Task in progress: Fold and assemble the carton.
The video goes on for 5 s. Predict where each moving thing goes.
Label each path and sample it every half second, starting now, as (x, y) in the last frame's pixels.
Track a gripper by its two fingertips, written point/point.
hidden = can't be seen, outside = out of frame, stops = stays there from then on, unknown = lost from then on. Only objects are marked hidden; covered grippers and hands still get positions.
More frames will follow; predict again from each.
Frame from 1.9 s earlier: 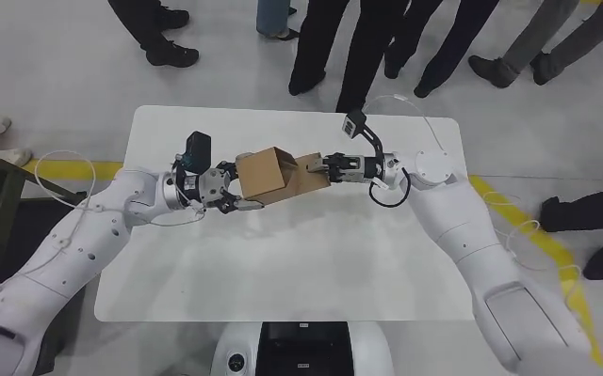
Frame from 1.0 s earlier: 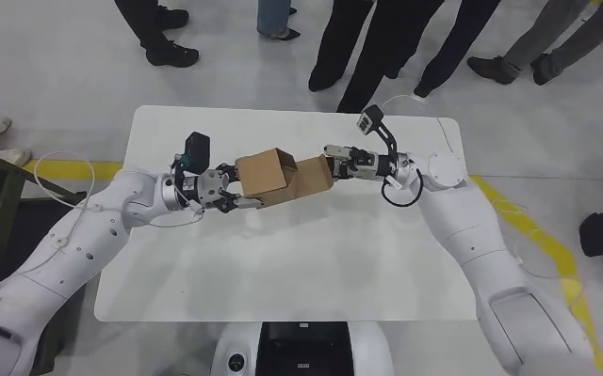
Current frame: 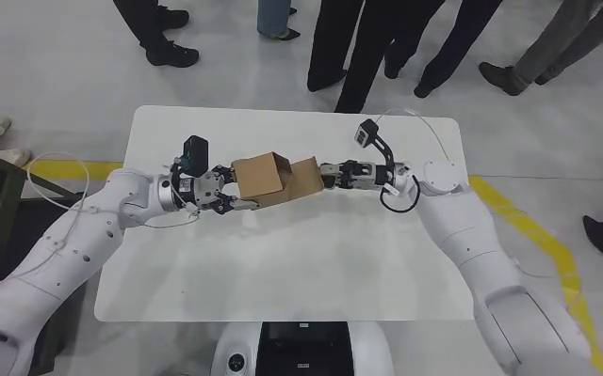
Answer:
brown cardboard carton: (269, 180) (274, 182) (278, 185) (280, 186) (283, 186) (279, 184) stops
robot's left gripper: (254, 166)/(258, 207) (256, 165)/(261, 206) (261, 170)/(265, 211) (265, 172)/(269, 212) (265, 171)/(269, 213) (263, 169)/(267, 210) (257, 167)/(262, 209) (262, 169)/(268, 209) stops
robot's right gripper: (318, 170)/(317, 175) (313, 168)/(313, 172) (319, 157)/(317, 161) (300, 168)/(300, 170) (298, 168)/(298, 171) (343, 158)/(342, 165) (322, 178)/(322, 184) (312, 177)/(313, 182) (307, 176)/(309, 180) (299, 182)/(303, 184) (302, 177)/(305, 180)

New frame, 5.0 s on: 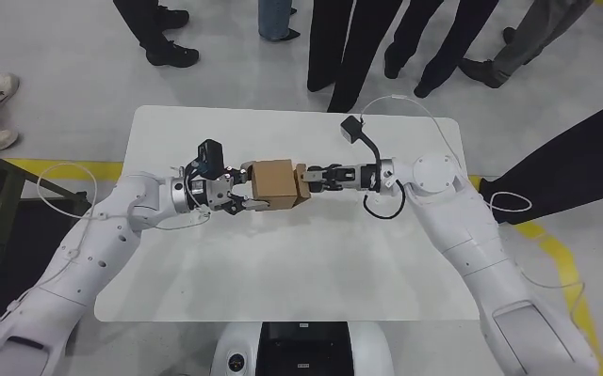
robot's right gripper: (302, 177)/(305, 180) (301, 173)/(304, 176) (308, 171)/(310, 176) (318, 171)/(316, 177) (324, 168)/(321, 172) (327, 180)/(326, 187) (318, 182)/(315, 188) (310, 183)/(309, 187) (306, 184)/(306, 188) stops

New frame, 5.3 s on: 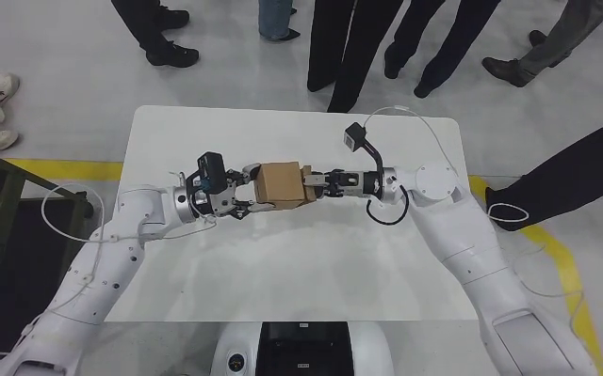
robot's left gripper: (265, 168)/(274, 207) (268, 171)/(276, 211) (272, 171)/(280, 211) (273, 170)/(282, 209) (270, 165)/(280, 204) (261, 163)/(271, 200) (267, 172)/(277, 203) (266, 168)/(281, 212) (259, 164)/(273, 213) (224, 150)/(246, 201) (186, 129)/(217, 176)
robot's right gripper: (304, 181)/(305, 185) (306, 178)/(307, 181) (305, 176)/(306, 178) (307, 172)/(307, 177) (306, 166)/(306, 175) (322, 166)/(317, 177) (339, 181)/(332, 168) (345, 186)/(341, 170) (341, 188)/(345, 167) (369, 164)/(387, 142) (393, 152)/(432, 133)

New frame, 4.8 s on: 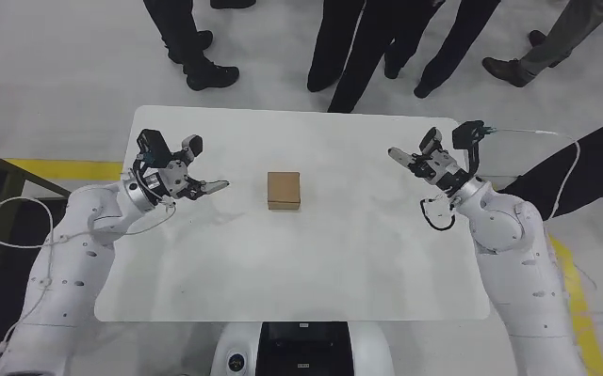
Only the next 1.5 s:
robot's left gripper: (201, 139)/(229, 187) (178, 121)/(212, 167) (178, 121)/(212, 167) unknown
robot's right gripper: (389, 153)/(421, 134) (396, 147)/(437, 129) (396, 147)/(437, 129) unknown

